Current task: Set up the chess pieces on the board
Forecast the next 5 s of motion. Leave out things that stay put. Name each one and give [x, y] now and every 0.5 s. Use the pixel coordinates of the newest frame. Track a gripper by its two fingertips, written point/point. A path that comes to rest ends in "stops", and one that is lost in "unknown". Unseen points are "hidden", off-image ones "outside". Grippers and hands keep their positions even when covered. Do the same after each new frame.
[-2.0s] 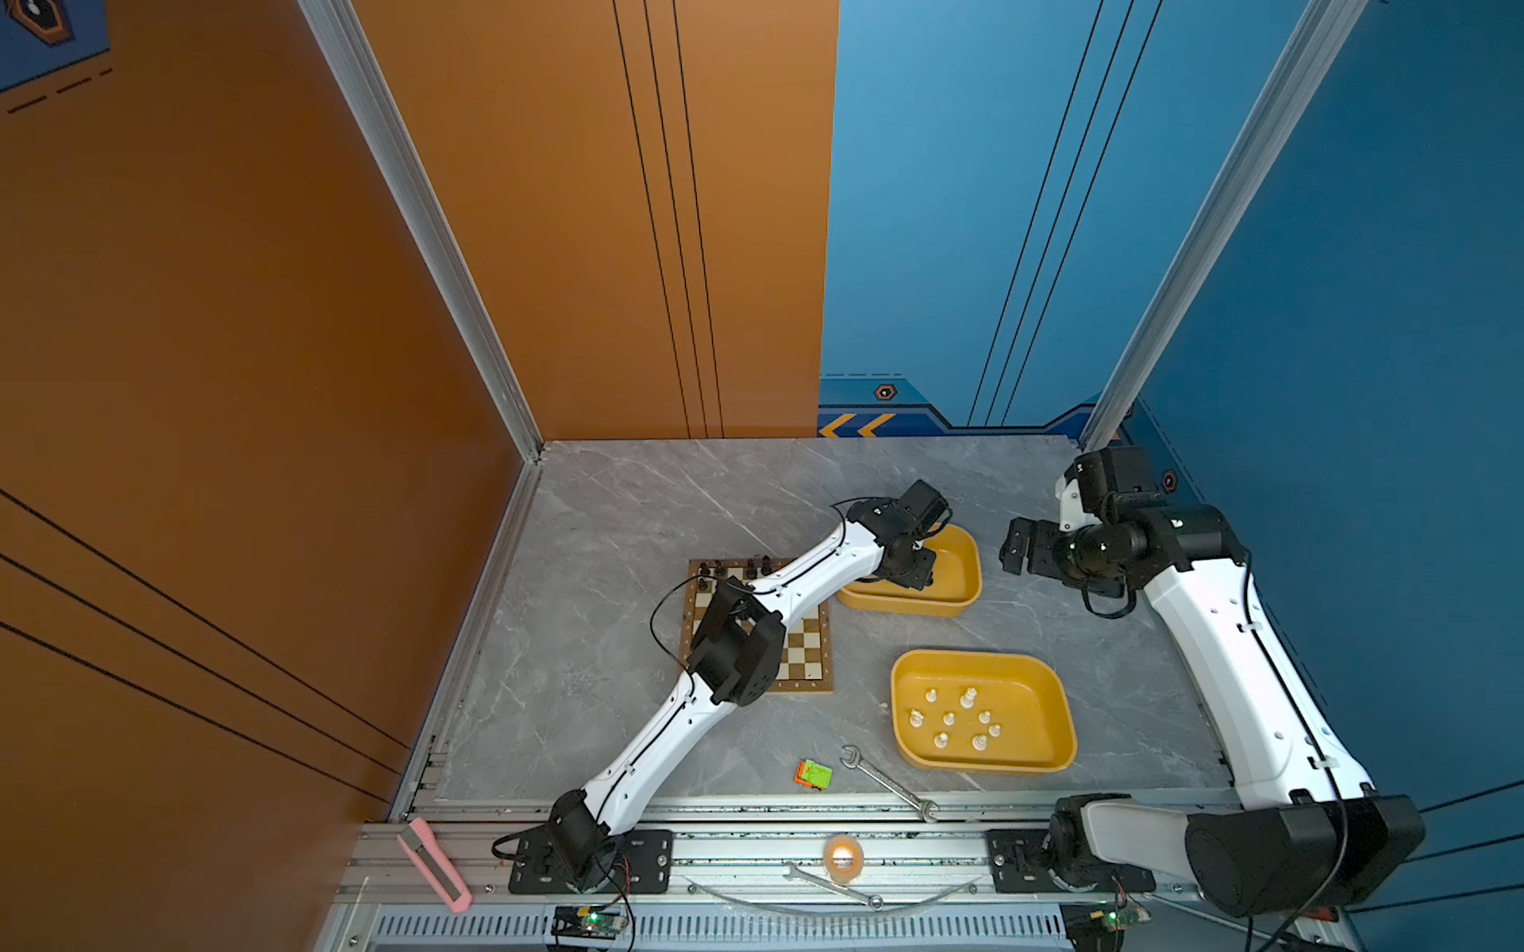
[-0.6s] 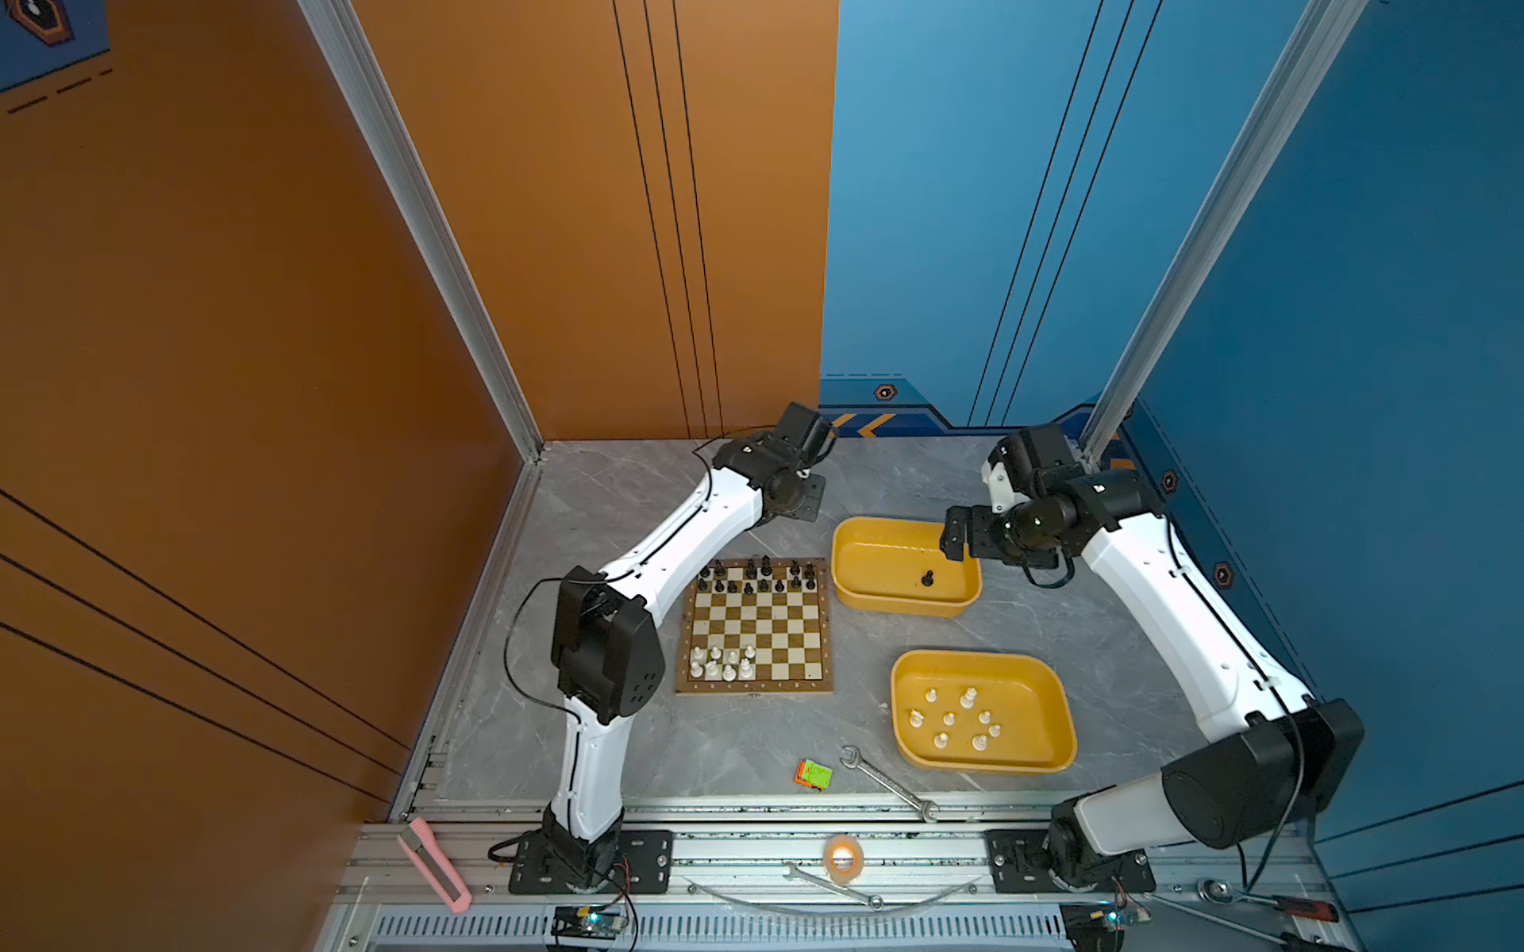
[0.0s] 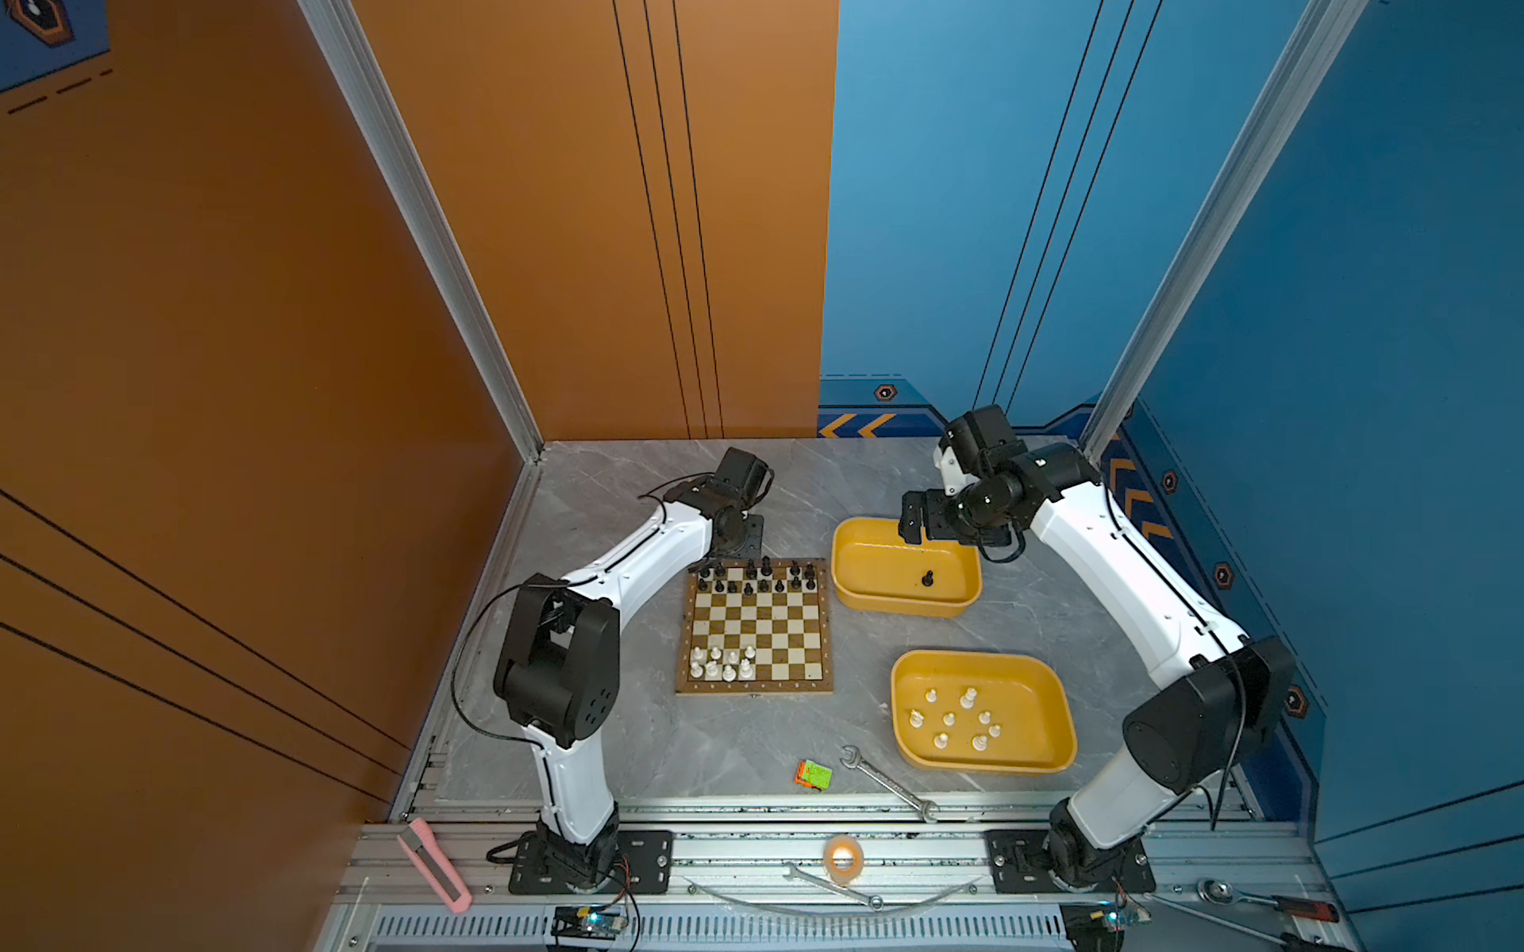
robot's left gripper: [732, 542]/[736, 542] [731, 552]/[736, 552] [735, 554]/[739, 554] [738, 564]/[742, 564] [738, 566]/[742, 566] [737, 566]/[741, 566] [735, 566]/[740, 566] [729, 565]/[739, 565] [726, 564]/[746, 565] [728, 540]/[757, 540] [729, 515]/[760, 515]

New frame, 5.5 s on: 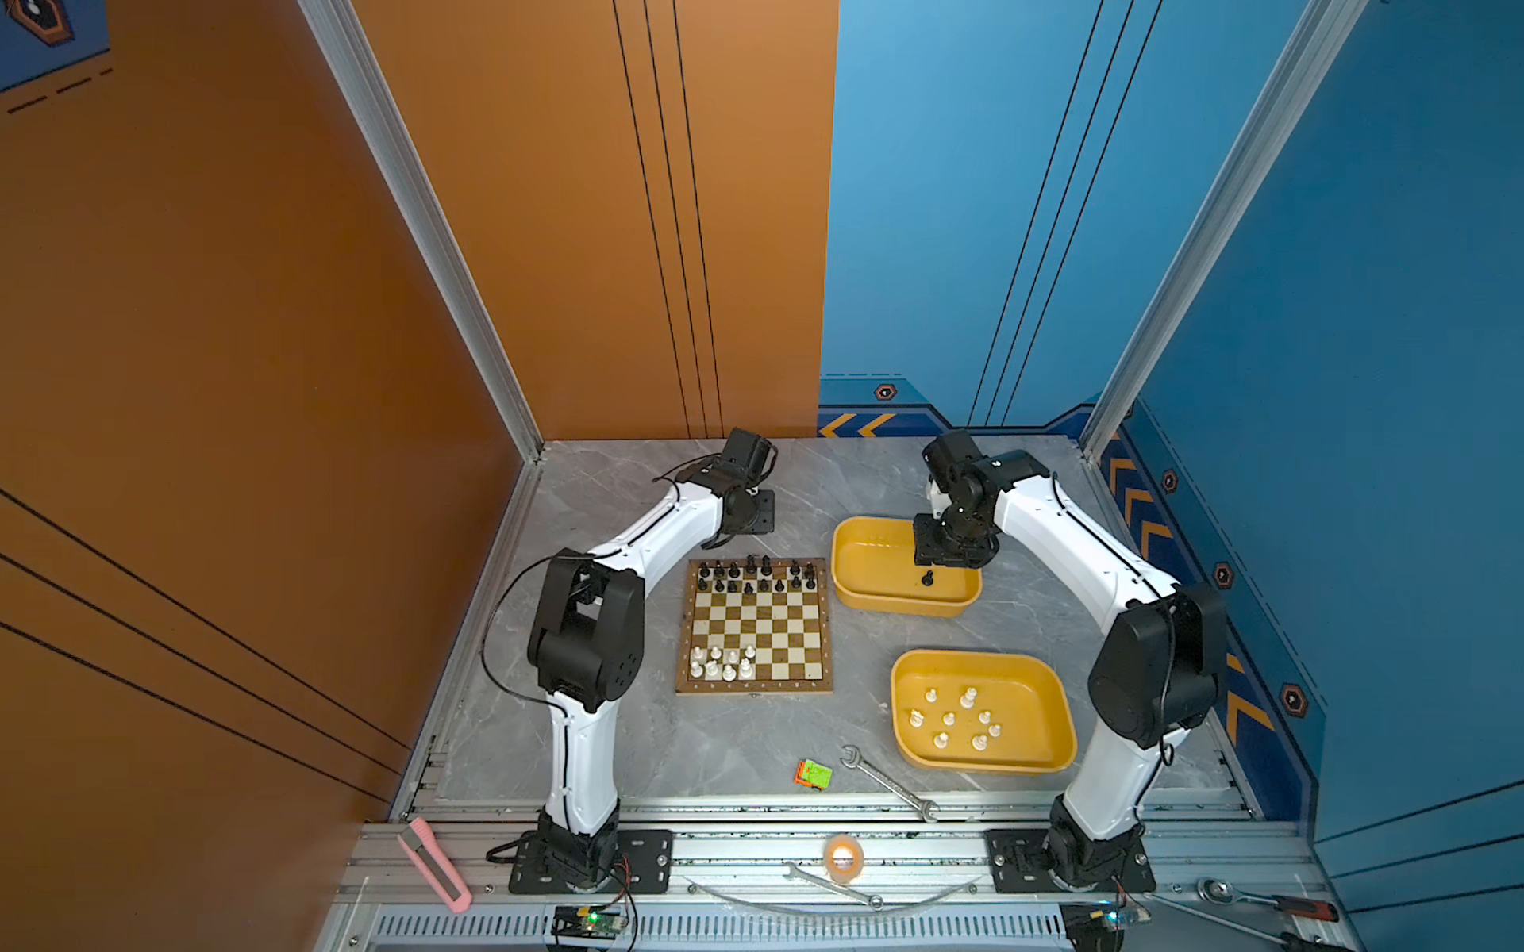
robot's left gripper: [744, 518]/[761, 518] [751, 536]/[761, 536] [752, 550]/[757, 550] [751, 555]/[756, 555] [749, 555]/[756, 555] [752, 544]/[758, 544] [752, 538]/[758, 538] [748, 557]/[753, 557] stops

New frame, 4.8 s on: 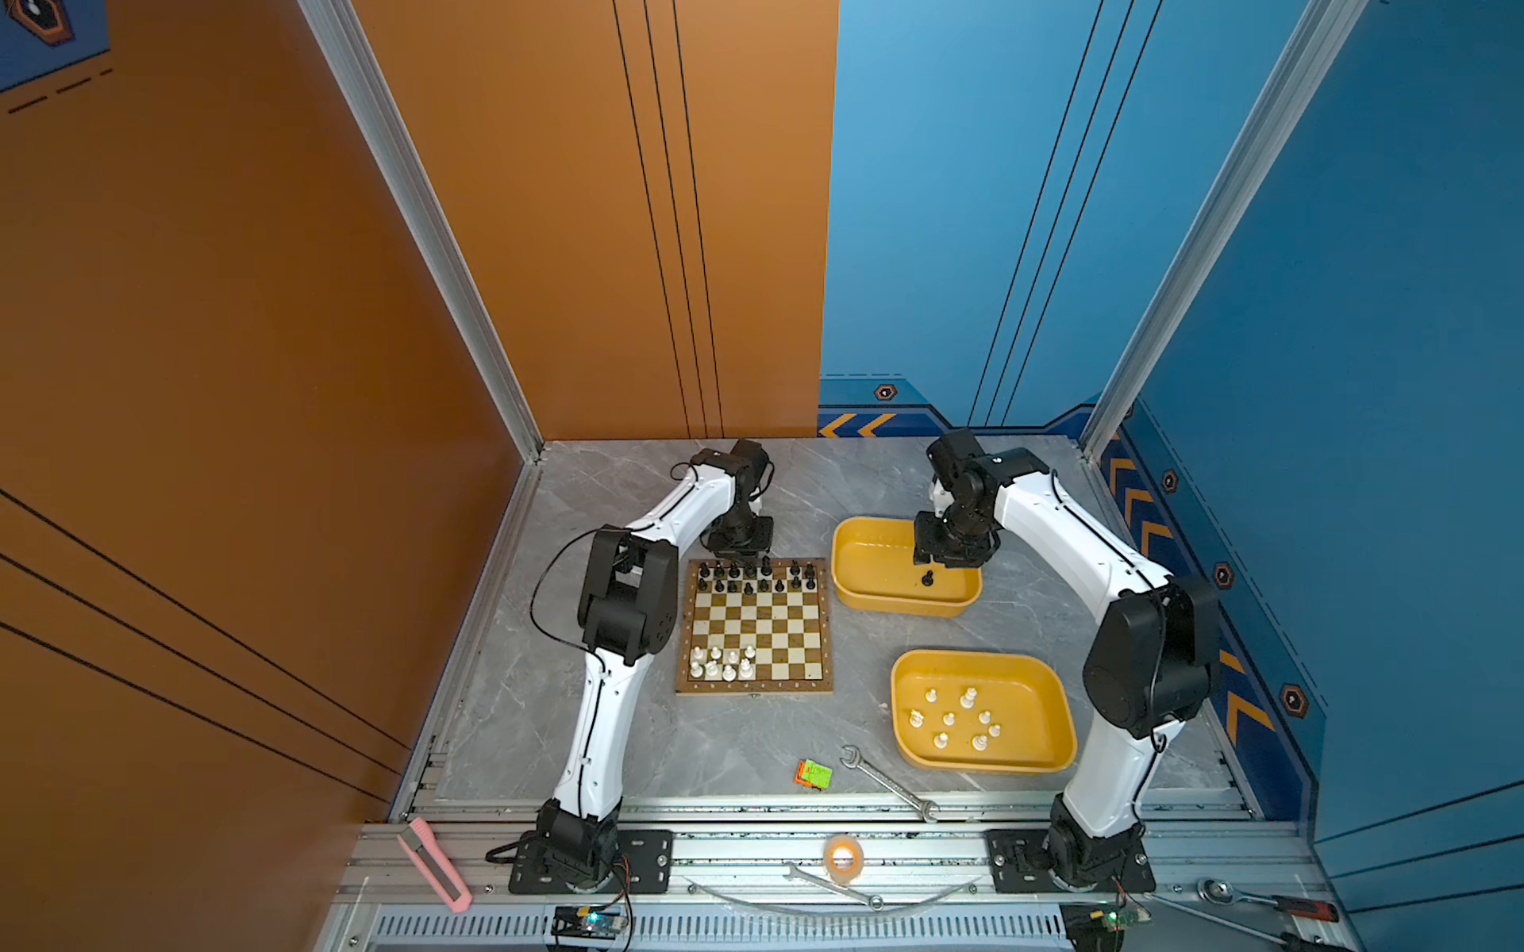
black chess pawn: [926, 578] [926, 578] [926, 578] [926, 578] [926, 578] [926, 578] [926, 578] [924, 569] [886, 519] [829, 527] [787, 550]
robot's left gripper: [749, 563]/[755, 563] [750, 549]/[761, 549] [733, 537]/[755, 538] [709, 478]/[741, 479] [723, 478]/[768, 478] [720, 464]/[770, 465] [720, 465]/[770, 465] [715, 463]/[765, 463] [688, 496]/[738, 493] [633, 527]/[686, 516] [620, 531]/[672, 518]
robot's right gripper: [916, 560]/[945, 564] [915, 561]/[946, 565] [925, 559]/[955, 563] [923, 567]/[951, 570] [925, 575]/[946, 578] [924, 578]/[938, 579] [925, 574]/[934, 575] [925, 567]/[930, 568] [890, 507]/[895, 507] [824, 523]/[828, 523] [782, 548]/[786, 547]

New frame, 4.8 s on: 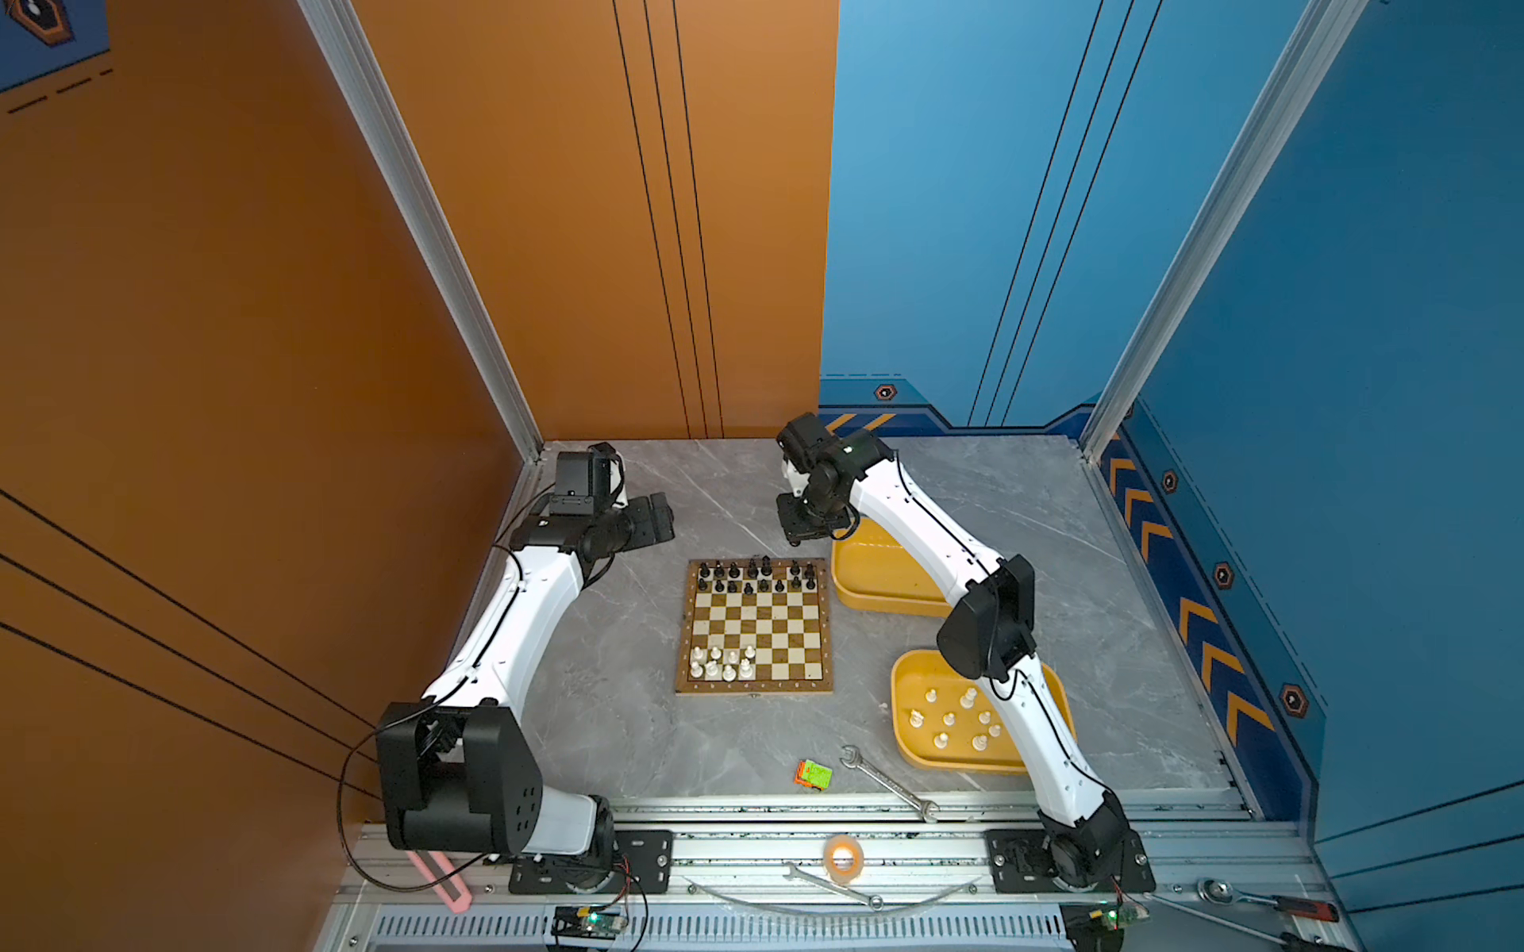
black chess pawn: [793, 543] [779, 562] [776, 569] [778, 579] [779, 583] [779, 583] [779, 583] [779, 583] [779, 583] [779, 583] hidden
robot's left gripper: [620, 528]/[671, 515] [616, 537]/[668, 524] [610, 537]/[661, 523] [607, 537]/[658, 523] [608, 540]/[659, 525] [608, 540]/[659, 525] [609, 539]/[660, 525] [609, 536]/[660, 522] [608, 526]/[659, 512] [698, 518]/[752, 520] [821, 553]/[876, 574]
robot's right gripper: [793, 535]/[798, 534] [778, 552]/[782, 551] [776, 558]/[781, 557] [776, 565]/[781, 564] [776, 566]/[781, 566] [776, 565]/[785, 564] [775, 565]/[786, 563] [774, 556]/[786, 555] [781, 524]/[796, 524] [913, 471]/[940, 472] [968, 631]/[1033, 636]

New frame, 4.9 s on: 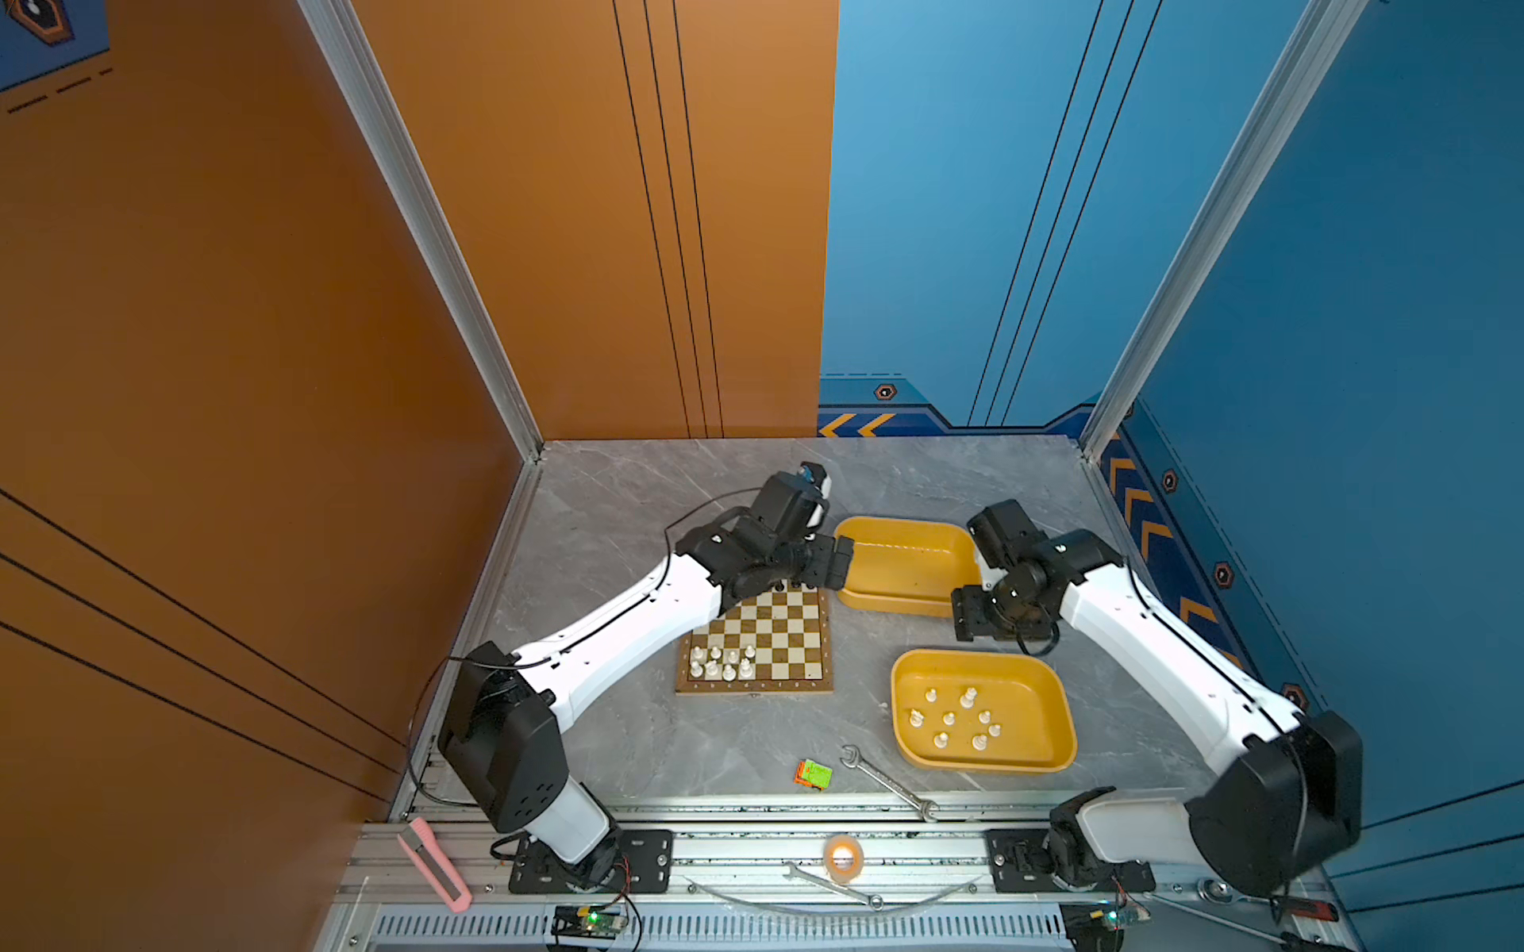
robot's left gripper: [796, 541]/[851, 557] [890, 599]/[940, 630] [928, 640]/[968, 679] [941, 652]/[977, 689] [948, 655]/[979, 688] [954, 664]/[982, 695] [953, 673]/[980, 703] [954, 675]/[979, 703] [963, 678]/[982, 699] stops
robot's right gripper: [957, 628]/[1007, 629] [1026, 640]/[1097, 661] [1057, 649]/[1130, 682] stops

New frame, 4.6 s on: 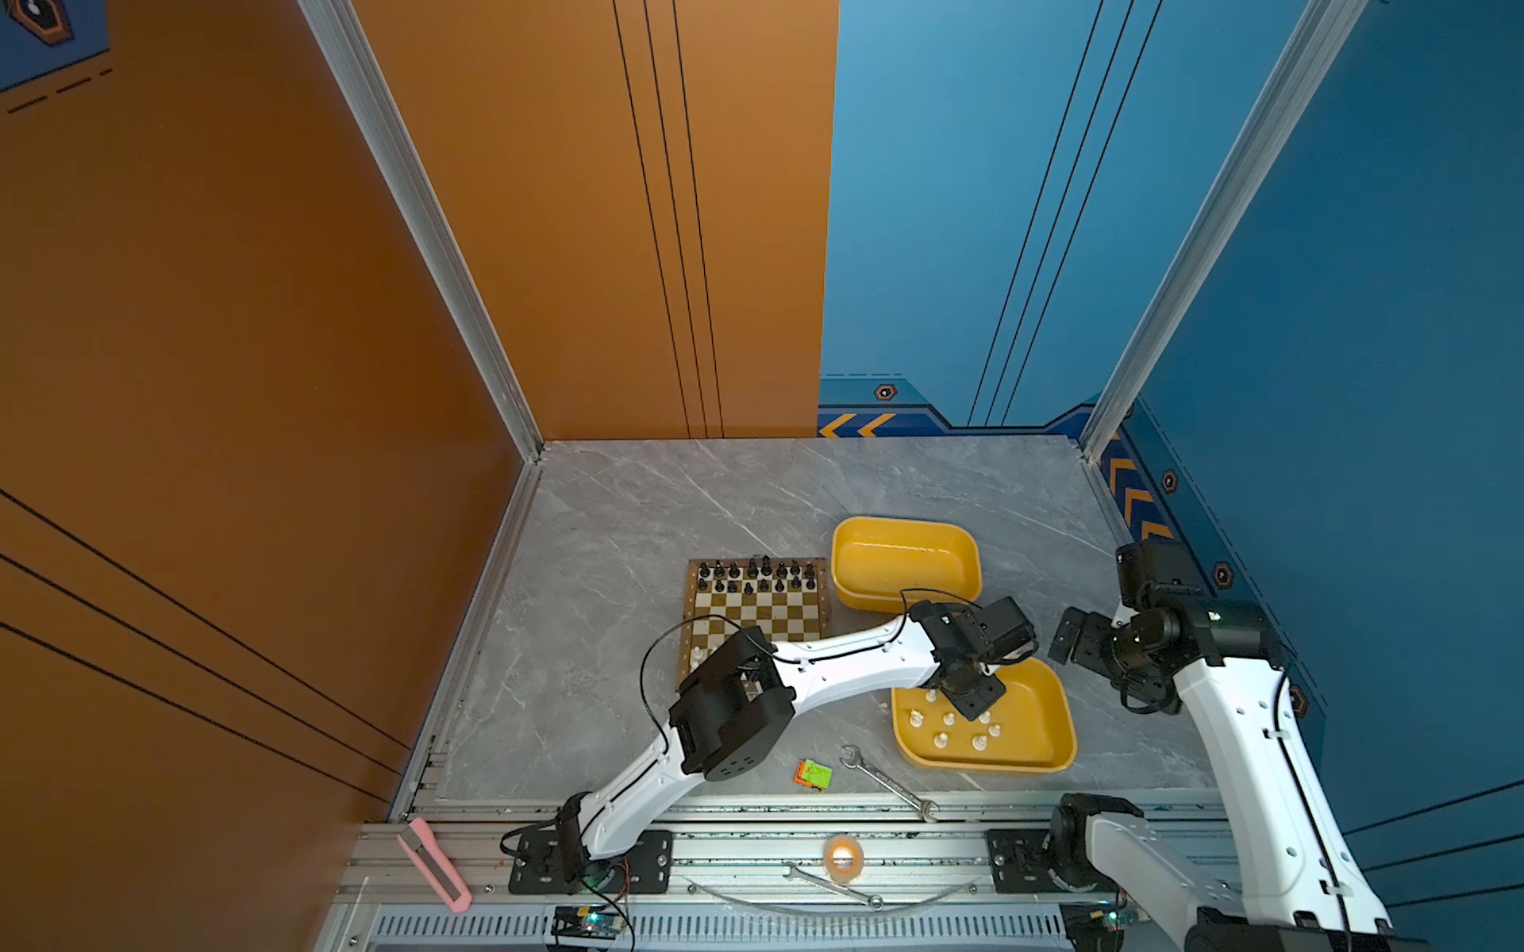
robot's left gripper: [965, 683]/[981, 700] [964, 689]/[977, 704] [965, 691]/[976, 703] [968, 691]/[973, 696] [947, 660]/[952, 665] [889, 579]/[895, 584] [780, 657]/[786, 660] [768, 655]/[774, 657] [762, 666]/[768, 668] [758, 665]/[776, 671] [769, 638]/[797, 648]
robot's right gripper: [1059, 650]/[1133, 685] [1059, 650]/[1133, 685] [1059, 650]/[1133, 685] [1059, 651]/[1133, 686] [1059, 651]/[1132, 687] [1001, 626]/[1070, 643] [953, 596]/[1018, 605] [948, 585]/[1012, 594] stops

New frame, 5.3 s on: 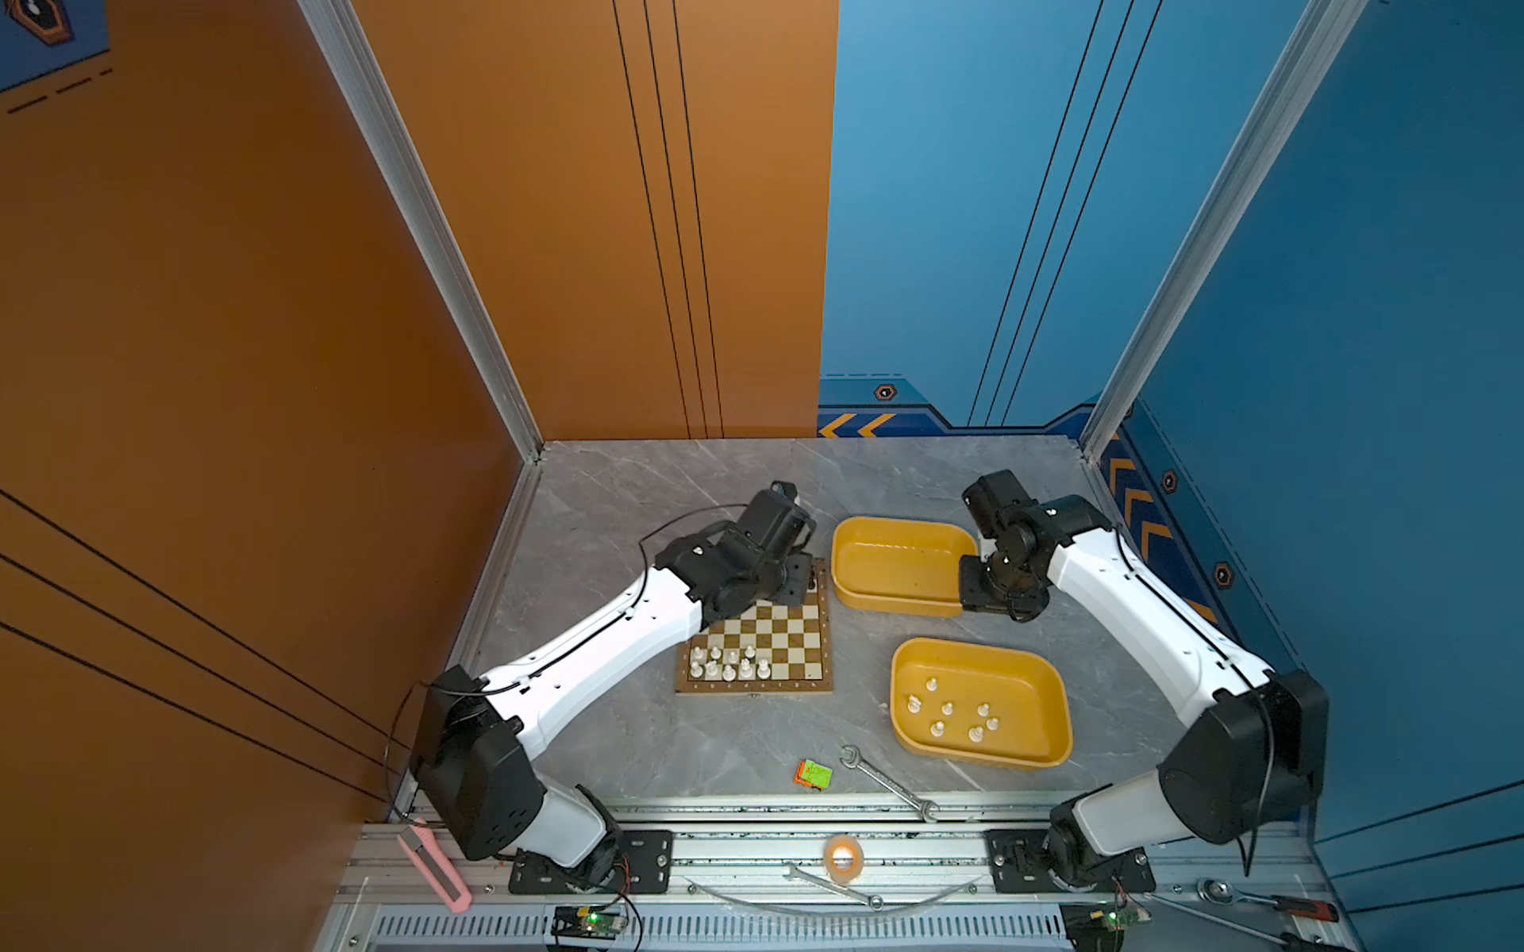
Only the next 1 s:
robot's left gripper: [770, 565]/[804, 573] [652, 538]/[693, 529] [666, 552]/[705, 544]
robot's right gripper: [966, 604]/[993, 607] [947, 692]/[963, 693] [927, 690]/[939, 690]

